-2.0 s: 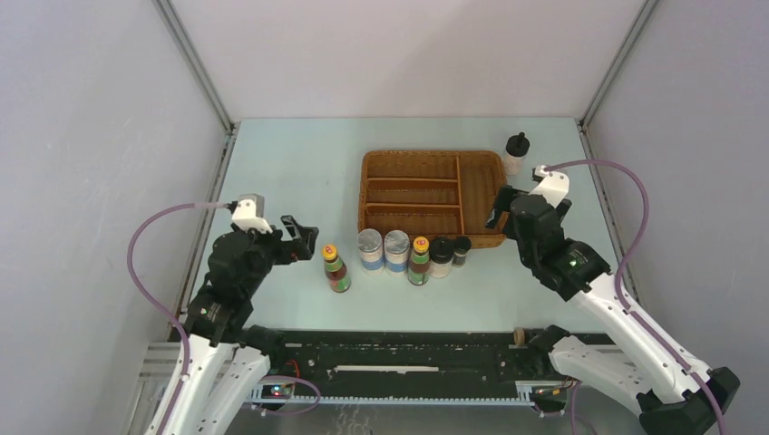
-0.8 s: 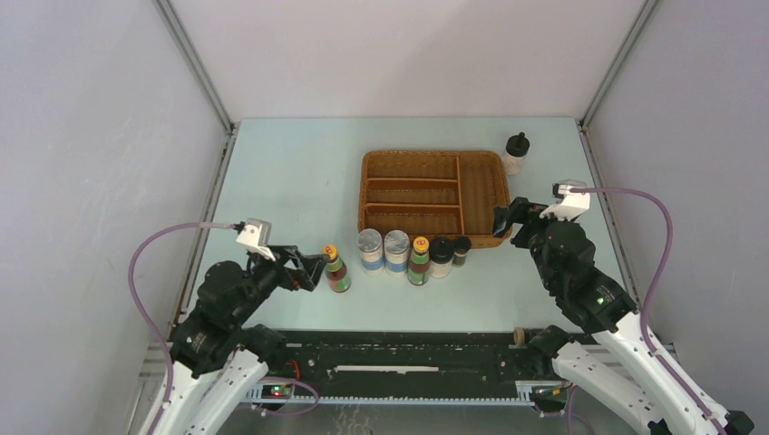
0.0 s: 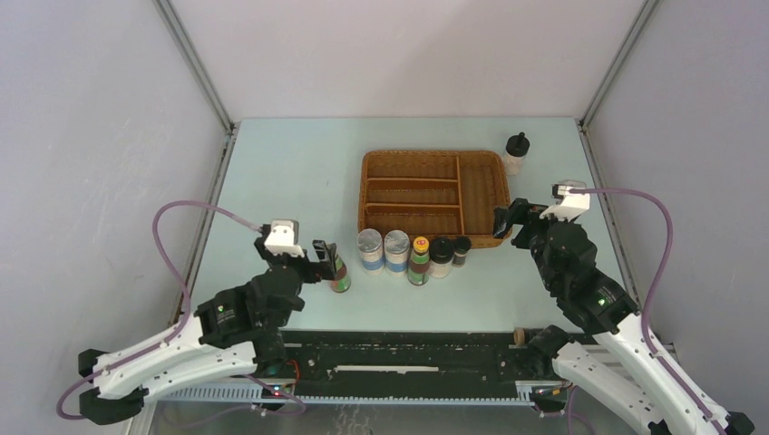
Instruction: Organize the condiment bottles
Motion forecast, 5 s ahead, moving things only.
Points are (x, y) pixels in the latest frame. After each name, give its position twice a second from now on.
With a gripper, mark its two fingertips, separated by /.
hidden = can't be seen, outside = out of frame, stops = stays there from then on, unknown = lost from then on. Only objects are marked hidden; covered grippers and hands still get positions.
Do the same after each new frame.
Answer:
sauce bottle with yellow cap: (336, 270) (336, 270) (336, 270) (336, 270) (335, 269) hidden hidden (327, 236) (334, 203) (353, 173) (369, 156)
robot's left gripper: (298, 242)/(334, 244) (304, 243)/(340, 246) (312, 246)/(346, 249) (313, 247)/(340, 247) (321, 244)/(334, 243) (321, 243)/(335, 244) (320, 231)/(334, 232) (310, 202)/(324, 202) (326, 172)/(340, 173) (346, 139)/(359, 141) (364, 124)/(377, 126)
robot's right gripper: (496, 208)/(531, 212) (494, 209)/(530, 212) (494, 209)/(529, 212) (494, 209)/(530, 212) (494, 210)/(530, 213) (494, 210)/(530, 213) (494, 210)/(529, 213) (493, 210)/(528, 212) (482, 207)/(517, 208) (469, 201)/(502, 201) (465, 198)/(498, 198)

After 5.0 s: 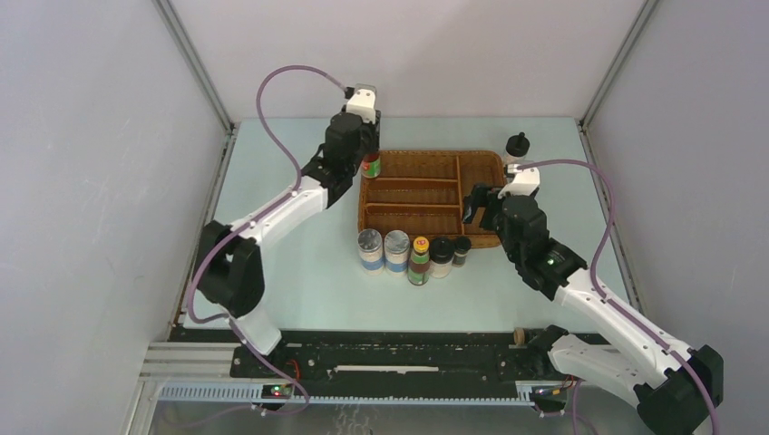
sauce bottle with yellow cap: (369, 156) (376, 146) (380, 144) (382, 146) (383, 153) stops
robot's left gripper: (364, 124)/(376, 126) (371, 117)/(383, 119) (375, 115)/(386, 118) (379, 117)/(390, 119) (378, 130)/(389, 132) (378, 130)/(393, 133) (379, 130)/(404, 135) (378, 109)/(408, 115) (359, 141)/(393, 146) (352, 193)/(385, 198) (344, 206)/(376, 211)
robot's right gripper: (465, 198)/(498, 199) (460, 196)/(493, 196) (459, 197)/(492, 197) (458, 195)/(490, 196) (456, 197)/(489, 198) (456, 198)/(489, 199) (456, 198)/(489, 199) (449, 210)/(482, 205) (443, 244)/(473, 227) (426, 274)/(451, 249) (414, 267)/(439, 243)

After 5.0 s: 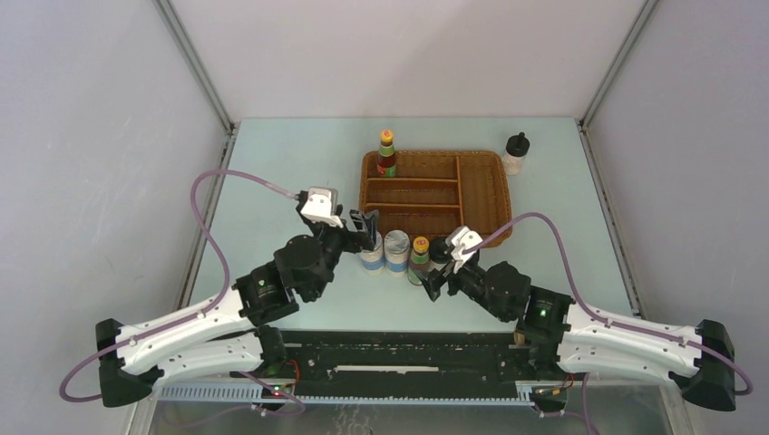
sauce bottle with yellow cap: (418, 263) (418, 263) (418, 263) (418, 263) (418, 263) (419, 262) (423, 272) (419, 270) (423, 223) (427, 177) (430, 150)
robot's right gripper: (415, 268)/(440, 244) (413, 256)/(438, 234) (409, 253)/(433, 232) (405, 251)/(427, 231) (408, 244)/(423, 232) (412, 243)/(421, 235) (411, 256)/(419, 246) (406, 256)/(414, 244) (412, 198)/(422, 187) (423, 138)/(434, 131) (423, 120)/(433, 115)

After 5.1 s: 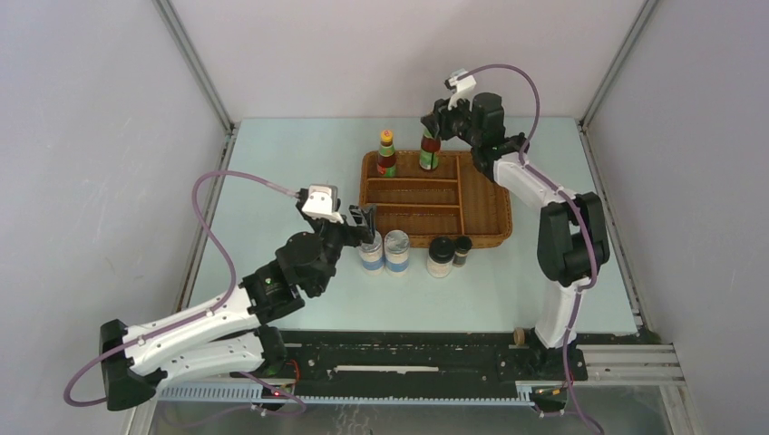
robot's left gripper: (341, 199)/(373, 203) (344, 202)/(375, 206) (345, 204)/(375, 208) (345, 203)/(377, 207) (342, 204)/(377, 208) (340, 207)/(376, 211) (337, 224)/(372, 228) (335, 236)/(370, 244) (320, 231)/(355, 237) (314, 223)/(349, 227) (315, 220)/(350, 225)
robot's right gripper: (424, 116)/(434, 112) (424, 116)/(434, 111) (425, 133)/(435, 128) (425, 136)/(434, 130) (422, 133)/(441, 122) (424, 119)/(448, 106) (415, 123)/(443, 106) (421, 194)/(451, 174) (418, 248)/(444, 223) (407, 272)/(428, 245) (392, 263)/(410, 236)

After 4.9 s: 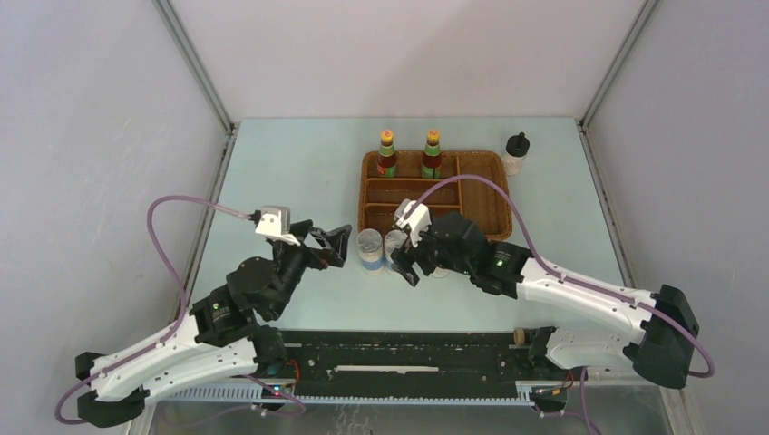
white jar with blue label: (396, 252) (396, 252) (396, 252) (396, 252) (396, 252) (397, 252) (398, 253) (403, 255) (406, 245) (407, 213) (418, 181)
robot's right gripper: (393, 264)/(412, 238) (391, 251)/(409, 226) (390, 251)/(409, 225) (388, 253)/(406, 227) (388, 251)/(406, 225) (388, 250)/(404, 227) (390, 246)/(400, 232) (392, 248)/(403, 232) (396, 255)/(408, 238) (391, 225)/(405, 206) (408, 176)/(427, 162)

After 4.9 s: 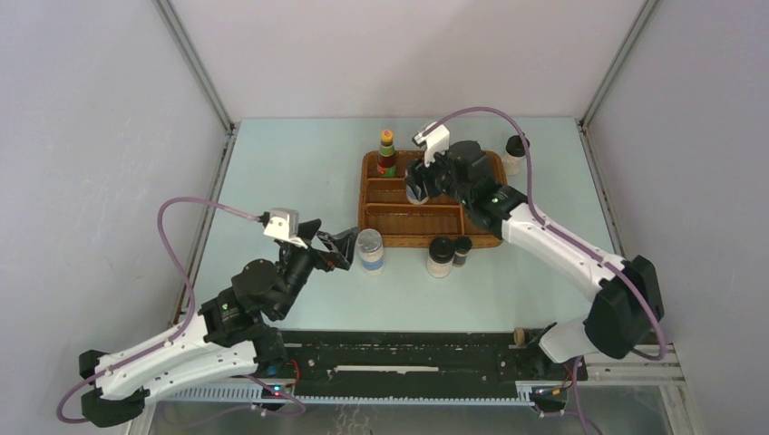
white jar with blue label: (417, 183) (430, 170) (431, 172) (432, 175) (433, 178) stops
robot's left gripper: (323, 220)/(358, 227) (330, 221)/(365, 229) (333, 220)/(368, 229) (333, 220)/(367, 228) (334, 220)/(368, 229) (334, 220)/(369, 229) (337, 220)/(371, 229) (339, 220)/(373, 229) (341, 222)/(377, 231) (346, 230)/(381, 238) (359, 238)/(393, 247)
robot's right gripper: (408, 176)/(426, 163) (422, 157)/(440, 147) (422, 163)/(441, 154) (424, 166)/(443, 158) (427, 175)/(445, 166) (426, 177)/(444, 169) (425, 178)/(444, 171) (420, 178)/(445, 167) (415, 162)/(444, 150) (427, 145)/(459, 135) (447, 138)/(484, 128)

